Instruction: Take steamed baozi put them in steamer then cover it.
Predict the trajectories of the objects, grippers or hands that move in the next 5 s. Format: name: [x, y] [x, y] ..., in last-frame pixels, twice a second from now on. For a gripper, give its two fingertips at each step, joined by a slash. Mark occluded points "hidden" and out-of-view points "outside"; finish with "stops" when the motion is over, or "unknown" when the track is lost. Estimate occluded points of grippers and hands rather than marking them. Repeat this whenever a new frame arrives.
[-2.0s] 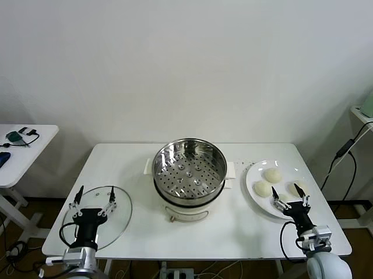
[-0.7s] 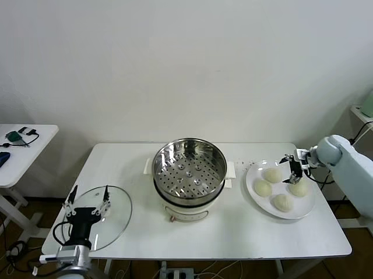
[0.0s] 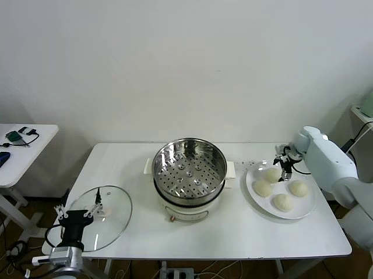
white baozi: [273, 175] [272, 174] [271, 172] [262, 149] [238, 136] [206, 143] [190, 155] [188, 160] stops
robot's left gripper: [68, 188]/[98, 188] [66, 190]/[96, 189] [66, 190]/[96, 189] [62, 191]/[93, 190] [64, 193]/[95, 192] [64, 193]/[95, 193] [64, 192]/[95, 192] [66, 193]/[97, 193] [63, 195]/[94, 195] [65, 196]/[96, 196] [64, 200]/[95, 200]
robot's right gripper: [274, 168]/[278, 185] [274, 171]/[278, 185] [273, 165]/[276, 179] [257, 131]/[265, 145] [215, 120]/[230, 130] [187, 142]/[204, 146] [182, 159]/[199, 160] [182, 159]/[203, 160] [208, 136]/[227, 148] [257, 150]/[265, 170] [269, 174]/[273, 193]

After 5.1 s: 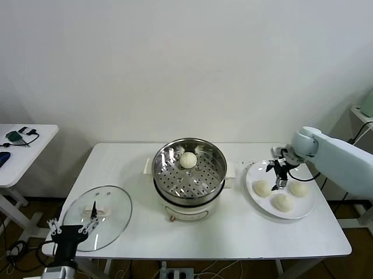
white baozi: [263, 188] [263, 188] [262, 179] [261, 166] [227, 139] [194, 147] [178, 166] [172, 176] stops
robot's left gripper: [63, 200]/[95, 200] [61, 203]/[93, 202] [62, 202]/[94, 202] [65, 204]/[96, 204] [74, 203]/[105, 205] [76, 205]/[106, 208] [76, 204]/[106, 207] stops
robot's right gripper: [269, 177]/[273, 195] [264, 180]/[267, 198] [263, 181]/[265, 195] [257, 149]/[259, 163] [218, 129]/[219, 144] [186, 147]/[189, 163] [173, 166]/[176, 181] [172, 165]/[176, 185] [211, 150]/[216, 171] [265, 165]/[270, 185] [284, 187]/[290, 207]

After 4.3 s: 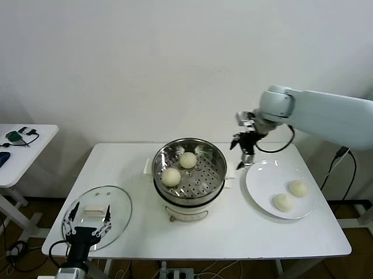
white baozi: [283, 202] [283, 202] [283, 202] [282, 198] [280, 190] [251, 180] [217, 170] [193, 185] [192, 188] stops
robot's right gripper: [246, 154]/[252, 175] [279, 180]/[285, 200] [286, 193]/[292, 213] [283, 195]/[288, 213] [278, 183]/[285, 198] [244, 144]/[259, 155] [202, 158]/[220, 161] [184, 187]/[202, 185] [182, 191]/[204, 189] [192, 162]/[214, 165] [238, 139]/[251, 157]

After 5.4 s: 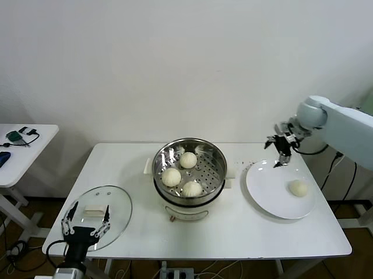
white baozi: [298, 188] [298, 188] [298, 188] [298, 187] [290, 172] [265, 161] [232, 159] [205, 159] [205, 168] stops
robot's left gripper: [78, 202]/[108, 205] [75, 202]/[105, 205] [75, 203]/[106, 206] [76, 203]/[106, 206] [76, 203]/[107, 206] [84, 200]/[114, 204] [89, 196]/[118, 200] [88, 194]/[118, 198] [87, 194]/[116, 198] [86, 193]/[116, 196] [84, 191]/[114, 194]
robot's right gripper: [273, 153]/[281, 172] [299, 172]/[305, 191] [300, 181]/[305, 199] [298, 183]/[302, 198] [293, 170]/[296, 184] [254, 131]/[256, 145] [214, 135]/[217, 150] [204, 156]/[208, 171] [204, 163]/[208, 179] [205, 153]/[208, 172] [211, 130]/[210, 150]

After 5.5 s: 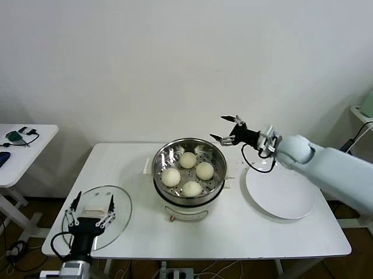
glass lid with white handle: [97, 218] [97, 218] [97, 218] [97, 218] [97, 218] [97, 218] [96, 217] [87, 202] [96, 184] [133, 165] [171, 165]
robot's left gripper: [81, 191]/[112, 194] [77, 187]/[106, 194] [88, 190]/[102, 206] [96, 198]/[101, 214] [93, 194]/[97, 208] [93, 190]/[97, 201] [96, 194]/[97, 197] [91, 187]/[92, 188] [83, 160]/[84, 161] [129, 141]/[130, 143] [174, 140]/[174, 142]
robot's right gripper: [225, 119]/[213, 136] [249, 130]/[231, 140] [273, 154]/[253, 159] [286, 165]/[265, 170] [290, 170]/[269, 174] [289, 172]/[268, 177] [288, 174]/[268, 180] [289, 173]/[269, 179] [287, 173]/[267, 179] [287, 174]/[267, 180] [293, 177]/[272, 182]

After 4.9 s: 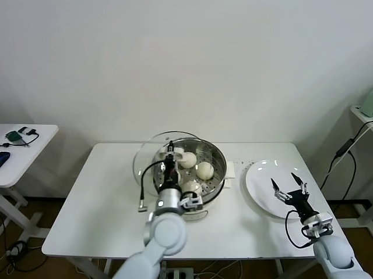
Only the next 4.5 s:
glass lid with white handle: [170, 164] [176, 165] [183, 166] [189, 167] stops
robot's left gripper: [167, 141]/[168, 143] [189, 140]/[189, 142] [189, 143]/[189, 145] [188, 144]/[188, 146] [188, 146]/[188, 148] [186, 141]/[187, 151] [175, 146]/[180, 163] [128, 151]/[144, 166] [93, 176]/[120, 181] [75, 189]/[103, 187]
robot's right gripper: [292, 176]/[271, 182] [296, 179]/[275, 184] [296, 179]/[275, 185] [296, 180]/[275, 185] [296, 180]/[275, 185] [298, 180]/[278, 185] [299, 178]/[278, 184] [296, 180]/[275, 185] [292, 181]/[271, 186] [290, 183]/[269, 189]

